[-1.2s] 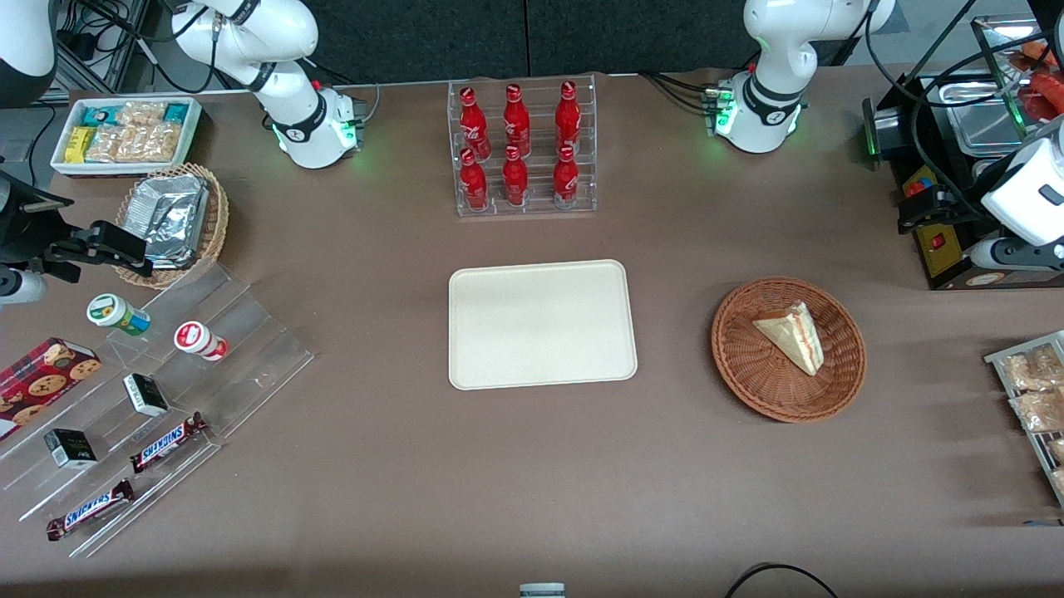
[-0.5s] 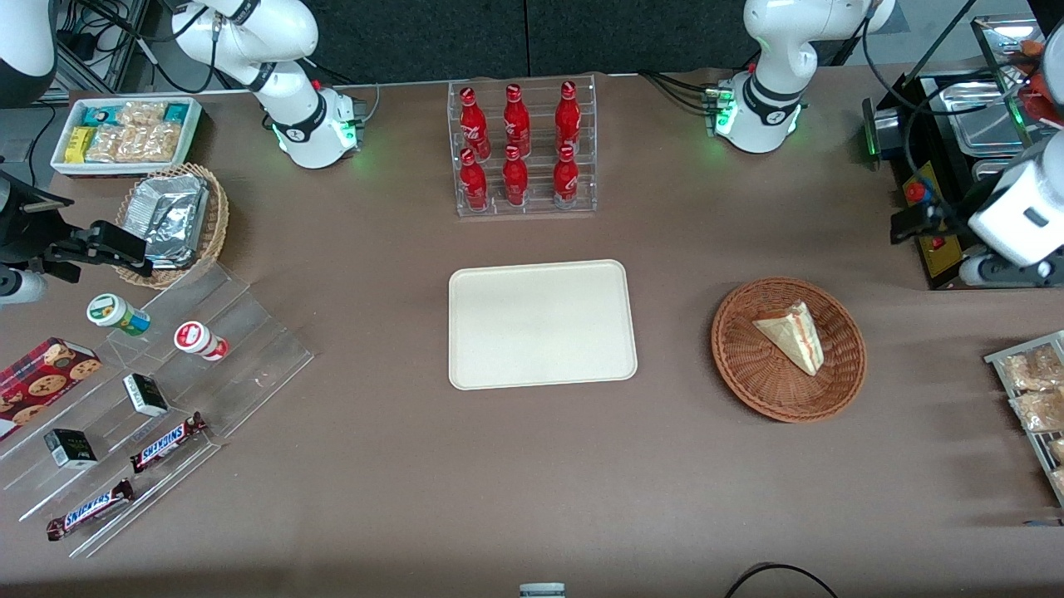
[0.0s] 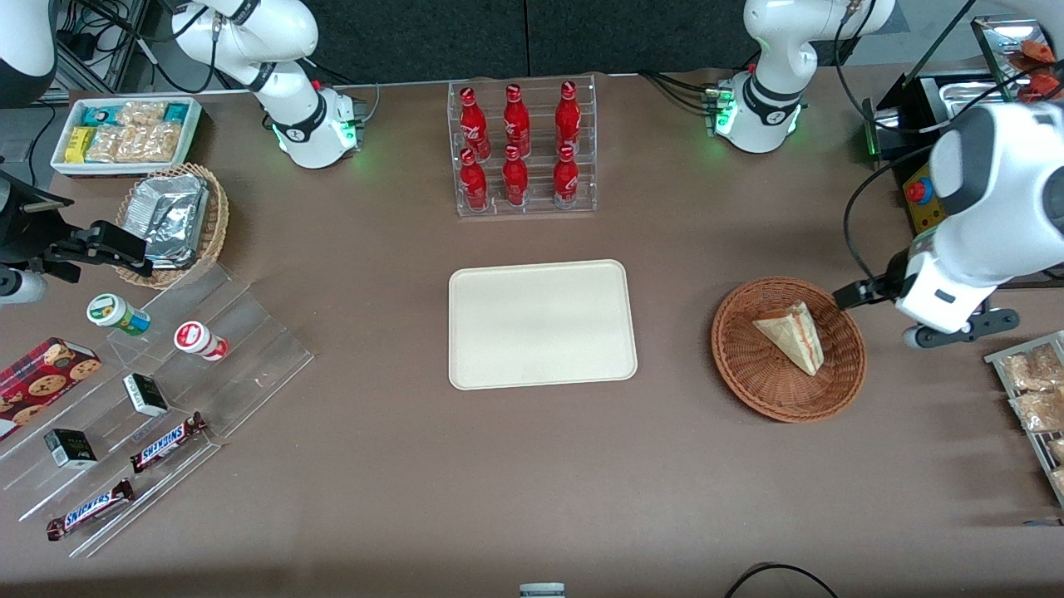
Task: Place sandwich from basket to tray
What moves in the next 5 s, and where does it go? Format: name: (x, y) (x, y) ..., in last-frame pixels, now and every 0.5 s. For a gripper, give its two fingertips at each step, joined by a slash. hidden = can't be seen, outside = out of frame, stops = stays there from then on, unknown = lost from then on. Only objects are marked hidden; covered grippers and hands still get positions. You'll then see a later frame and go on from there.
triangular sandwich: (793, 337) (793, 337) (793, 337) (793, 337) (793, 337) (793, 337) (793, 337) (794, 330) (758, 318) (655, 319) (575, 319)
gripper: (842, 305)/(896, 291) (795, 326)/(834, 300) (786, 322)/(822, 295) (781, 319)/(816, 294) (782, 322)/(816, 296) (777, 328)/(810, 303) (783, 326)/(799, 313) (796, 317)/(804, 310) (754, 289)/(765, 283) (642, 287)/(653, 283) (564, 299)/(575, 298)

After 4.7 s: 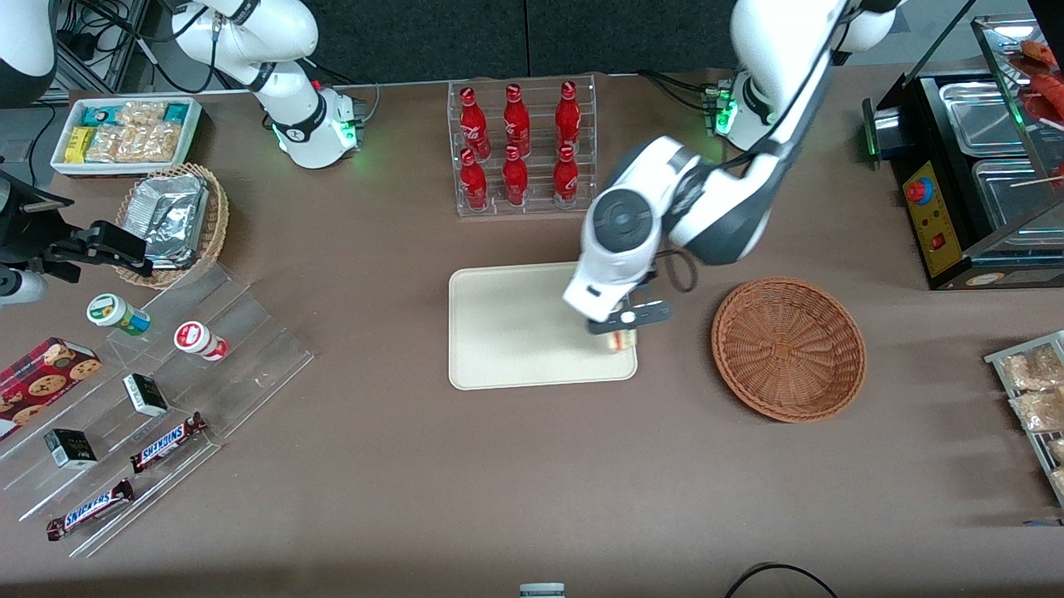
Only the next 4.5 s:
triangular sandwich: (617, 321) (553, 318) (540, 316) stops
gripper: (607, 291)/(619, 289) (546, 294)/(556, 293) (532, 291)/(542, 291) (539, 296)/(549, 296) (528, 300)/(565, 299) (591, 293)/(643, 280) (715, 262)/(777, 247) (842, 244)/(912, 239) (884, 222)/(957, 220) (886, 213)/(957, 213)

